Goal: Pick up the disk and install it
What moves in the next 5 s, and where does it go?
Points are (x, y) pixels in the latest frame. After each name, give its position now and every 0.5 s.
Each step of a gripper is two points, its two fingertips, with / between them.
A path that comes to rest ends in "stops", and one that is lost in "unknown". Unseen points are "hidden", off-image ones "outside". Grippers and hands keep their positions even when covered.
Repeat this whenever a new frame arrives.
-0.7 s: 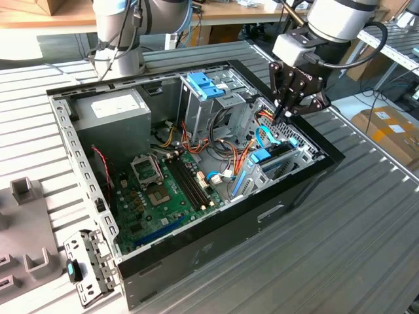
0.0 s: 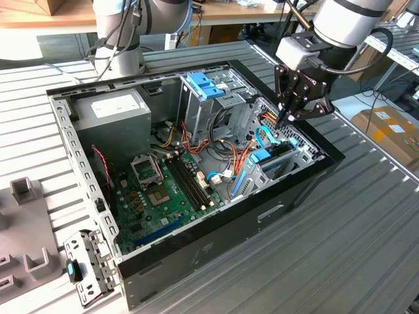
SATA power connector with colored wires: (278, 126) (281, 130) (283, 133) (283, 135) (283, 137) (283, 138) (282, 139) (282, 140) (282, 140) stops
gripper: (281, 121)/(283, 123) (285, 125)/(288, 127) (287, 128)/(289, 130) (287, 130)/(289, 133) (286, 132)/(288, 134) (287, 134)/(289, 136) (286, 134)/(288, 137) (285, 135)/(287, 138) (285, 136)/(287, 138) stops

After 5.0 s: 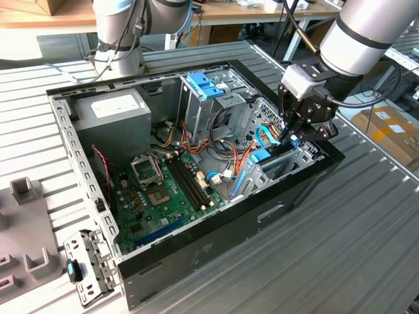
gripper: (283, 138)/(285, 141) (283, 139)/(285, 142) (283, 139)/(285, 142) (283, 140)/(285, 142) (282, 140)/(284, 143) (282, 140)/(284, 143) (281, 139)/(285, 144) (280, 138)/(286, 146) (281, 136)/(287, 144) (284, 131)/(291, 139) (286, 128)/(293, 136)

